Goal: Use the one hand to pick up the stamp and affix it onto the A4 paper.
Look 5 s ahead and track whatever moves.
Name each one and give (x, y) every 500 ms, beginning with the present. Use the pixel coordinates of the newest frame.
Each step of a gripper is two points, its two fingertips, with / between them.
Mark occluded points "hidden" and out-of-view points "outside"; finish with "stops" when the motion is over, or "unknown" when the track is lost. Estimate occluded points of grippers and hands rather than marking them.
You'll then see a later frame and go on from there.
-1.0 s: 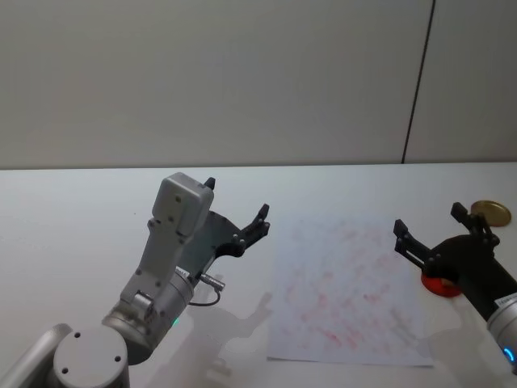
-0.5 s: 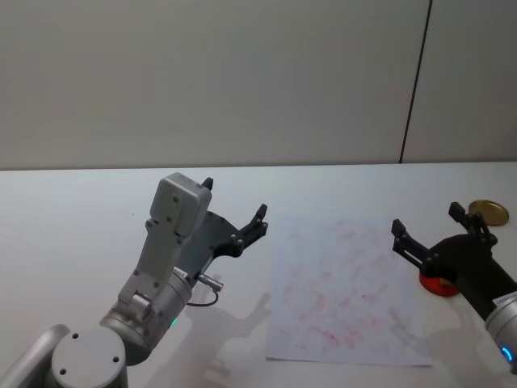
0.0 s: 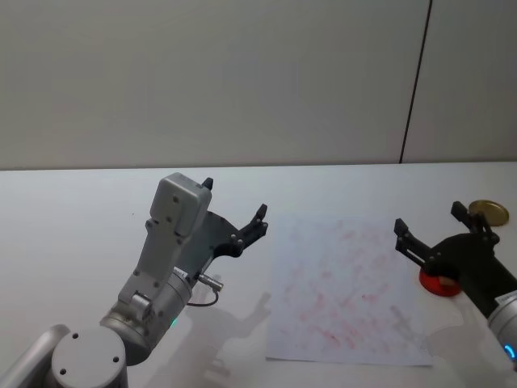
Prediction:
wooden stamp: (448, 266) (448, 266) (448, 266) (448, 266) (448, 266) (448, 266) (447, 261) (427, 246) (398, 261) (369, 276) (366, 275)
robot's right gripper: (401, 227)/(454, 209) (420, 234)/(470, 216) (431, 254)/(478, 239) (428, 267)/(474, 255) (421, 274)/(464, 263) (427, 273)/(450, 267) (437, 265)/(448, 261) (418, 253)/(429, 248) (379, 263)/(389, 257) (358, 285)/(367, 280) (356, 291)/(364, 286)

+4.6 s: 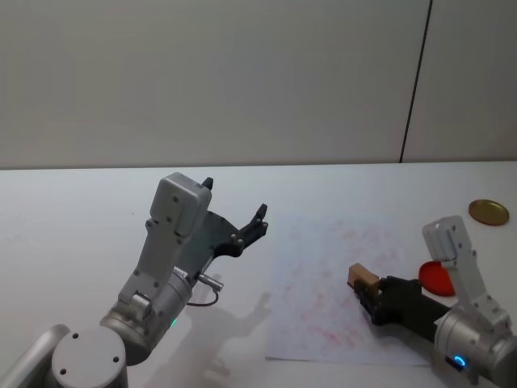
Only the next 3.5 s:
wooden stamp: (364, 279) (366, 274) (369, 270) (400, 244) (429, 248) (445, 261) stops
robot's right gripper: (357, 288)/(366, 282) (356, 291)/(364, 286) (361, 276)/(370, 271) (392, 247)/(402, 242) (423, 257)/(432, 252) (436, 268)/(445, 264) (430, 271)/(447, 264) (421, 265)/(458, 251)

